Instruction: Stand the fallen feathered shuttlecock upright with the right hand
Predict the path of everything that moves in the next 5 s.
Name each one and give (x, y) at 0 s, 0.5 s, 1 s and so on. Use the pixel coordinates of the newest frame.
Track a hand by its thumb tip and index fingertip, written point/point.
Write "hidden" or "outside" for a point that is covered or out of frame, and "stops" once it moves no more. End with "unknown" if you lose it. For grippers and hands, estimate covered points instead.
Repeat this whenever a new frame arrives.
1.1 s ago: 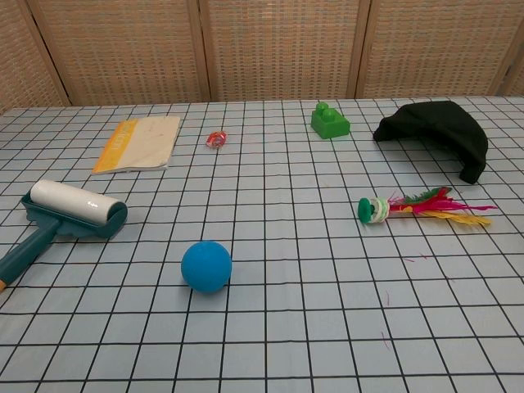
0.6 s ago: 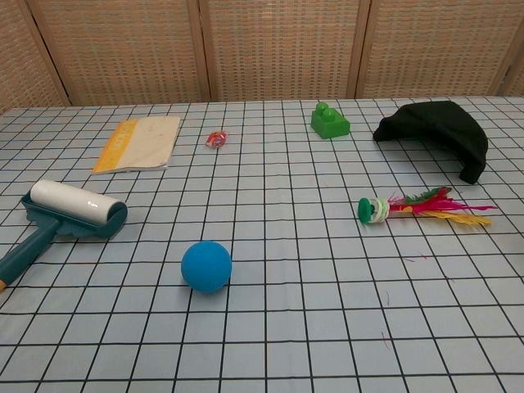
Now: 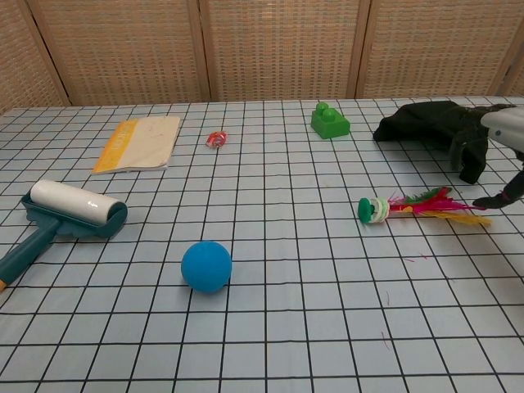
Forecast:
colorful feathered shuttlecock: (421, 208) (421, 208) (421, 208) (422, 207) (426, 191) (431, 142) (357, 128) (398, 190) (414, 187) (447, 197) (453, 197)
five-fingered robot hand: (474, 203)/(455, 170) (467, 217)/(455, 192) (472, 214)/(468, 203) (465, 206)/(468, 202) (469, 183)/(474, 182) (421, 106)/(426, 100) (401, 118)/(408, 115) (401, 162)/(408, 164) (427, 165)/(431, 160) (455, 201)/(425, 101) outside

